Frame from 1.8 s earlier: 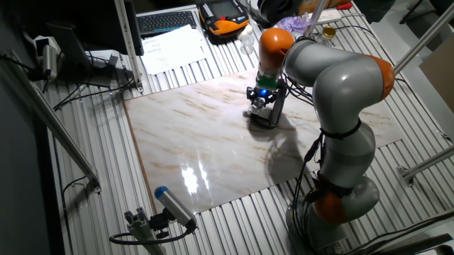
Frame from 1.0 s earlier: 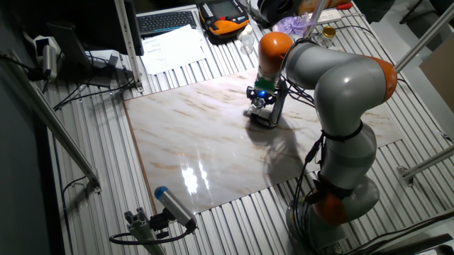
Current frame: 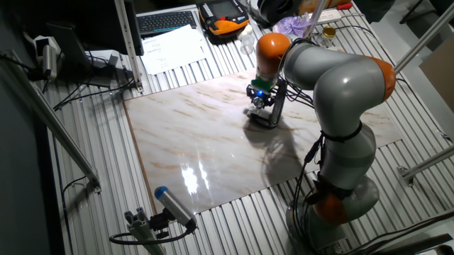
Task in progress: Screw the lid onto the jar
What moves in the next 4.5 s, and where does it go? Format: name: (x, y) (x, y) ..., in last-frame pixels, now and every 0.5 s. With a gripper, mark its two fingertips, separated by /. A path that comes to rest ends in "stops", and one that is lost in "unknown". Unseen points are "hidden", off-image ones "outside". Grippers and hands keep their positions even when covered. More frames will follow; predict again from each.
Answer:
gripper: (252, 101)/(262, 106) (252, 101)/(262, 106) (249, 99)/(265, 107) (249, 100)/(266, 105) (250, 102)/(264, 105) (250, 103)/(266, 104) (248, 104)/(265, 102) (248, 105)/(265, 101) (248, 106)/(264, 99) (250, 106)/(263, 97)

